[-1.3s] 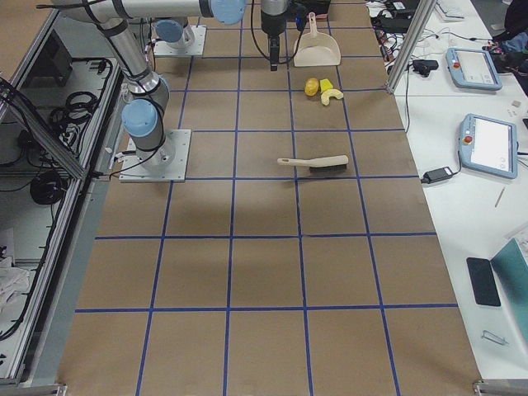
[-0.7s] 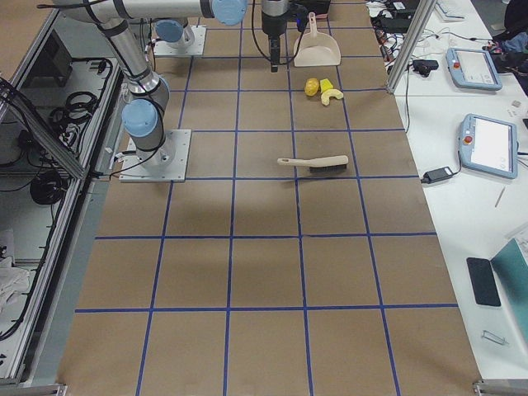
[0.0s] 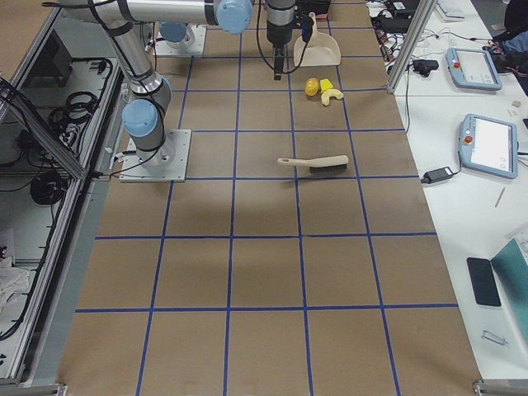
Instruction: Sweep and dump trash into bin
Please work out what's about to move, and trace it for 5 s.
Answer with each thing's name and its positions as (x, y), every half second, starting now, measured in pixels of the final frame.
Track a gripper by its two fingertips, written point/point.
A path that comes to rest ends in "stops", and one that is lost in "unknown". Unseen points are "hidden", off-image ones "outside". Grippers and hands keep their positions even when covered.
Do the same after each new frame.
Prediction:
robot's left gripper: outside outside (316, 4)/(299, 7) (320, 15)/(304, 16) (322, 15)/(306, 17) (322, 19)/(306, 21) (320, 24)/(305, 25) (319, 25)/(306, 26) (315, 27)/(309, 28) stops
robot's right gripper: (277, 61)/(277, 78) (284, 99)/(284, 117) (290, 134)/(292, 153) (289, 146)/(293, 166) (288, 151)/(294, 171) (288, 152)/(295, 170) (288, 153)/(293, 170) (288, 156)/(291, 170) (287, 158)/(289, 169) (287, 163)/(287, 165) (287, 163)/(287, 165)

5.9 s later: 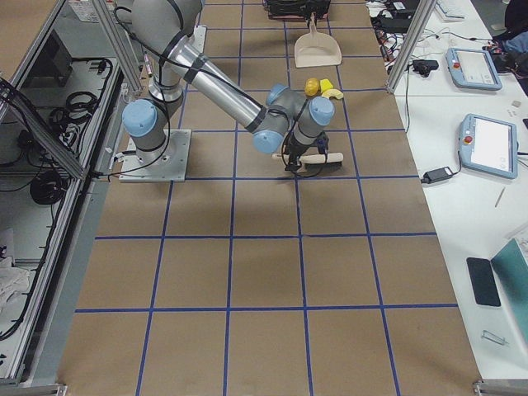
beige hand brush: (314, 160) (314, 160) (314, 159) (317, 155) (320, 148) (322, 135) (322, 119) (320, 110) (318, 102) (316, 98) (315, 93)
robot's right gripper: (284, 157)/(286, 169) (284, 156)/(285, 169) (283, 155)/(283, 166) (283, 158)/(284, 164) (288, 150)/(288, 156) (292, 131)/(292, 136) (294, 109)/(293, 114) (293, 96)/(292, 101) (291, 92)/(290, 97) (290, 89)/(289, 93) (290, 82)/(288, 87)

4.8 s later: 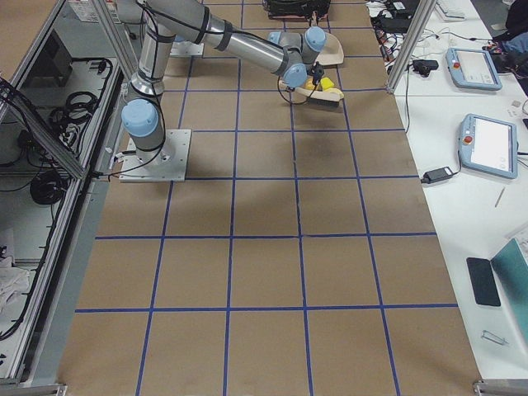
beige hand brush: (315, 96) (314, 90) (315, 85) (316, 79) (315, 73) (314, 65) (314, 55) (314, 47) (314, 42) (314, 37) (321, 65)
orange-yellow toy potato: (309, 84) (307, 80) hidden hidden hidden (315, 56) hidden hidden hidden (310, 52) hidden
yellow sponge piece: (327, 84) (329, 80) (330, 77) (331, 74) (332, 69) (333, 62) (331, 56) (328, 53) (327, 53) (325, 53) hidden
pale yellow curved peel: (333, 94) (336, 92) (337, 89) (337, 87) (337, 82) (337, 76) (332, 66) (330, 61) (329, 60) (329, 59) (335, 47)
robot's right gripper: (289, 85)/(288, 90) (289, 80)/(288, 84) (289, 76)/(287, 80) (292, 69)/(290, 73) (292, 59)/(290, 63) (291, 49)/(289, 53) (288, 37)/(286, 42) (288, 26)/(285, 31) (287, 19)/(284, 23) (288, 15)/(285, 19) (294, 39)/(291, 43)

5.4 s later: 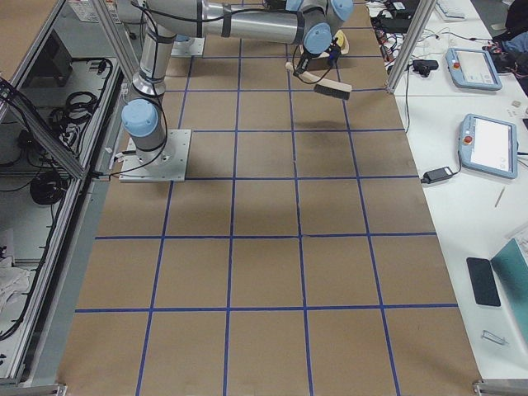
beige hand brush: (325, 84) (324, 118) (323, 144) (324, 152) (325, 159) (326, 165) stops
beige dustpan: (324, 38) (323, 17) (323, 2) hidden hidden hidden hidden hidden hidden hidden hidden
pale yellow curved peel: (339, 39) (335, 18) (332, 4) hidden hidden hidden hidden hidden hidden hidden hidden
robot's left gripper: (319, 21)/(313, 22) outside/(312, 0) outside outside outside outside outside outside outside outside outside
robot's right gripper: (297, 68)/(295, 72) (293, 112)/(292, 117) (289, 146)/(289, 151) (294, 157)/(294, 162) (296, 155)/(296, 161) (294, 161)/(294, 167) stops

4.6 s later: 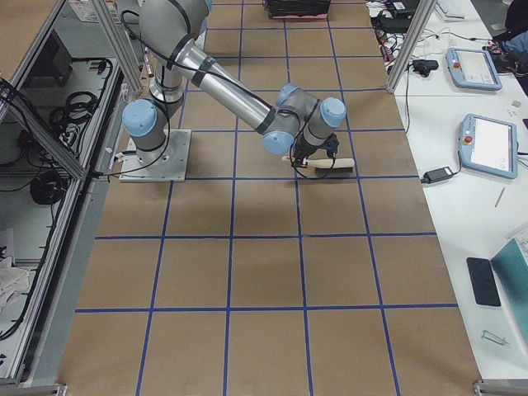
beige dustpan: hidden hidden hidden hidden hidden hidden hidden hidden (324, 6) (324, 21) (323, 38)
robot's left gripper: outside outside outside outside outside outside outside outside outside outside (326, 19)/(320, 19)
robot's right gripper: (293, 160)/(293, 166) (294, 157)/(294, 170) (299, 147)/(297, 167) (302, 129)/(301, 149) (307, 104)/(305, 122) (306, 91)/(307, 108) (302, 84)/(303, 101) (299, 75)/(300, 93) (297, 74)/(298, 92) (295, 72)/(296, 90) (293, 70)/(295, 87)

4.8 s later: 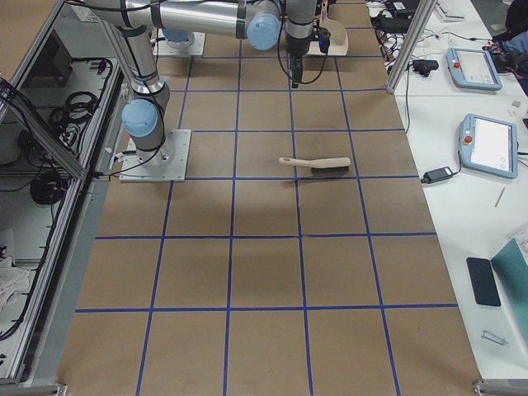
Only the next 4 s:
beige dustpan: (324, 36) (321, 41) (318, 46) (316, 48) stops
robot's left gripper: (327, 10)/(321, 10) (325, 23)/(319, 22) (325, 24)/(319, 24) (323, 26)/(317, 25) (322, 25)/(316, 24) (328, 18)/(314, 17) outside outside outside

